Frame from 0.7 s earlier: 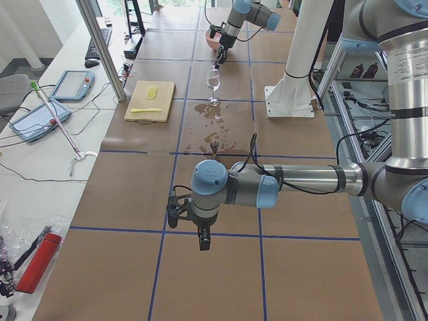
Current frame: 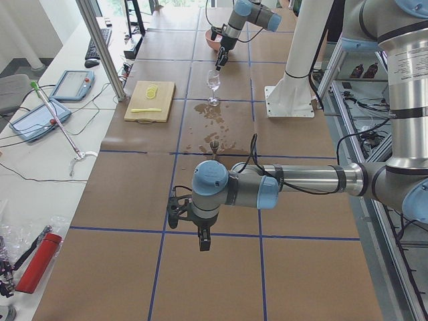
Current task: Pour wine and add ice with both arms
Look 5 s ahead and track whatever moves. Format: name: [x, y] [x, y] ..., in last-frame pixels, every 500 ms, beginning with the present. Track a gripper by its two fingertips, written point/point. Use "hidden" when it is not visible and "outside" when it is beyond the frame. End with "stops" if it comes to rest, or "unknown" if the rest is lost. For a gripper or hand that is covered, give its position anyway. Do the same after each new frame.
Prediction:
robot's left gripper: [203, 246]/[201, 220] [202, 245]/[201, 219] [200, 242]/[200, 217] [200, 242]/[199, 217] [199, 242]/[199, 217] [199, 242]/[199, 216] [199, 240]/[199, 215] [200, 238]/[200, 213] [200, 237]/[200, 211] [200, 236]/[200, 211] [202, 232]/[204, 208]
robot's right gripper: [218, 70]/[217, 67] [220, 69]/[218, 61] [211, 56]/[210, 47] [200, 34]/[196, 26] [203, 16]/[198, 8] [216, 4]/outside [220, 6]/[219, 0] [220, 6]/[219, 1] [222, 9]/[221, 3] stops

